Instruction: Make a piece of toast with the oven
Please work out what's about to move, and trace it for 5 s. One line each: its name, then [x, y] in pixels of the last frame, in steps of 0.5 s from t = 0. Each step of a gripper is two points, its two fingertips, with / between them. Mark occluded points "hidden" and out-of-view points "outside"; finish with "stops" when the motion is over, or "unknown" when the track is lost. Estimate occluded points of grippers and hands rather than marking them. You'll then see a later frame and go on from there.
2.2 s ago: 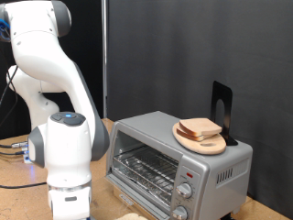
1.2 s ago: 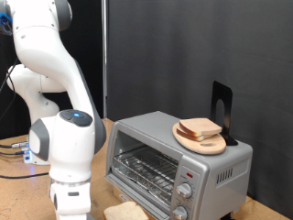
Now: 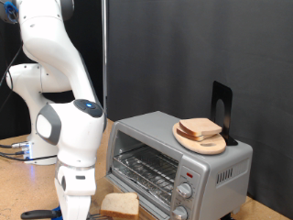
slice of bread: [120, 206] [119, 204] [118, 200] [119, 198] [119, 198] [108, 193] [102, 189] [114, 183] [130, 172] [134, 172] [136, 172]
black spatula with blue grip block: [64, 217] [73, 214] [79, 209] [81, 205] [82, 203] [68, 203] [59, 199] [73, 193] [92, 181] [96, 177] [97, 175]
gripper: outside/[61, 214] outside/[70, 210] [79, 217]/[74, 205] [80, 209]/[75, 199] [82, 209]/[80, 199] [70, 210]/[68, 199] [60, 205]/[59, 194] [72, 199]/[72, 188] [93, 186]/[90, 176] [102, 181]/[97, 173] [99, 180]/[94, 172]

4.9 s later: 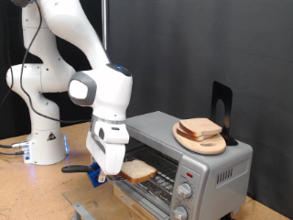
slice of bread: [136, 171] [133, 174] [133, 174] [137, 169] [147, 165] [151, 163] [147, 164] stops
black spatula with blue grip block: [99, 174] [88, 177] [84, 178] [92, 171] [104, 167] [105, 167] [91, 171] [83, 174] [83, 166] [80, 142] [84, 129]
gripper: [100, 179]/[95, 171] [88, 183]/[83, 175] [85, 185]/[80, 176] [92, 177]/[87, 169] [105, 171]/[100, 164] [112, 169]/[106, 163] [91, 177]/[86, 169] [82, 179]/[80, 171] [83, 174]/[81, 165] [79, 149]/[77, 140] [82, 134]/[80, 126]

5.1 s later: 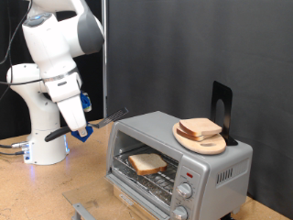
black spatula with blue grip block: [84, 127] [106, 113] [127, 103] [147, 97] [148, 104] [147, 111] [146, 116] stops
gripper: [83, 134]/[81, 126] [105, 118]/[100, 112] [130, 105]/[124, 100] [148, 101]/[141, 97] [149, 107]/[144, 102] [147, 115]/[142, 110] [148, 121]/[140, 112] [151, 116]/[143, 108] [147, 104]/[138, 95] [133, 100]/[121, 91] [131, 100]/[122, 91]

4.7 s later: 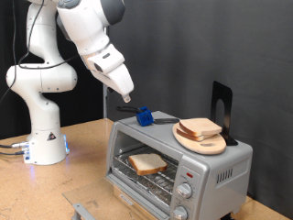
gripper: [126, 100]/[113, 92] [125, 103]/[122, 91] [113, 106]/[112, 89] [99, 104]/[96, 79] [106, 100]/[105, 73] [88, 117]/[92, 87] [74, 136]/[83, 109] [62, 154]/[73, 127] [51, 189]/[67, 163] [59, 206]/[73, 181] [75, 197]/[85, 172]

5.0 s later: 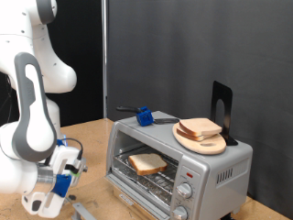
glass oven door with grey handle: [111, 208] [113, 196] [118, 185] [126, 176] [135, 170] [140, 167] [142, 165] stops
gripper: [75, 197]/[85, 172] [78, 173]/[82, 146] [86, 159]/[89, 131] [98, 149]/[100, 121] [108, 134]/[108, 108] [101, 132]/[103, 106] [82, 138]/[87, 110] [85, 140]/[87, 112] [94, 169]/[99, 138] [99, 179]/[106, 149] [120, 188]/[127, 158]

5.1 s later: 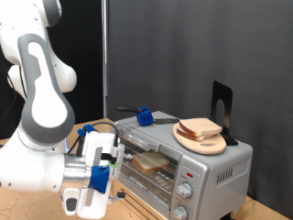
gripper: [123, 193]/[130, 162] [126, 191]/[130, 159] [139, 214]/[142, 180] outside/[149, 205] outside/[158, 206] outside/[171, 207] outside/[176, 203] outside/[178, 208] outside/[177, 217] [176, 217]/[176, 217] outside/[174, 214]

